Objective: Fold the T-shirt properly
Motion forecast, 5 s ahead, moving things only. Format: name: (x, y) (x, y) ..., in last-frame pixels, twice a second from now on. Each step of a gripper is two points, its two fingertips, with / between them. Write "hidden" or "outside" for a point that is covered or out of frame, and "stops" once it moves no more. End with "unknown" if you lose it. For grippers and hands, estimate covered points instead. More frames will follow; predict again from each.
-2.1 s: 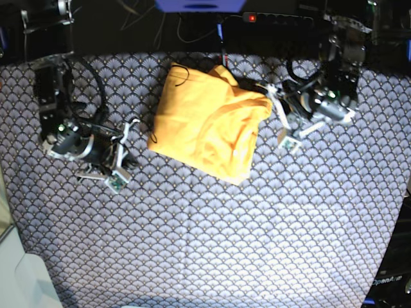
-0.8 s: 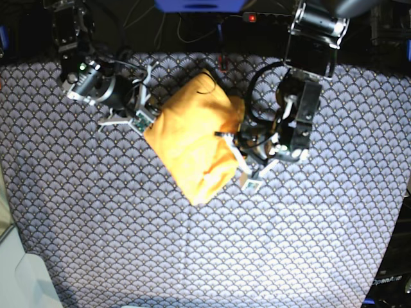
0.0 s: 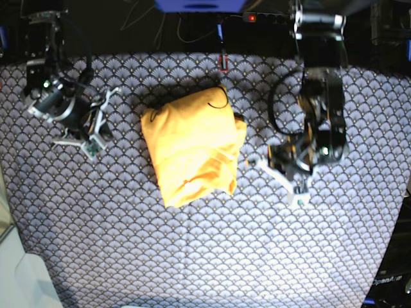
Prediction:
robot's left gripper: (264, 169)/(264, 169) (241, 153)/(241, 153) (227, 170)/(227, 170) (224, 176)/(224, 176) (216, 193)/(216, 193) (220, 220)/(220, 220) (216, 192)/(215, 192) (220, 190)/(219, 190) stops
robot's right gripper: (112, 136)/(111, 137) (140, 133)/(139, 133) (149, 102)/(148, 103) (124, 126)/(124, 127) (148, 109)/(148, 109) (125, 122)/(125, 123) (154, 116)/(153, 117) (173, 130)/(173, 131) (168, 121)/(167, 122) (162, 149)/(161, 150) (165, 160)/(164, 161)

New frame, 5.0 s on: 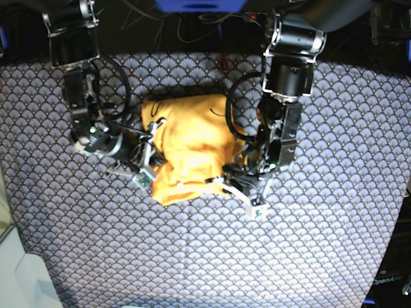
robot's left gripper: (223, 190)/(223, 190) (223, 190)/(223, 190) (224, 199)/(223, 199) (223, 200)/(223, 200) (232, 214)/(231, 214) (304, 172)/(304, 172) (318, 87)/(318, 87) (309, 40)/(309, 40) (275, 5)/(275, 5) outside (253, 3)/(253, 3)
robot's right gripper: (165, 160)/(164, 161) (155, 161)/(154, 161) (185, 134)/(184, 134) (211, 107)/(210, 108) (202, 107)/(201, 108) (108, 109)/(107, 109) (44, 68)/(43, 68) (28, 18)/(27, 18) outside outside outside

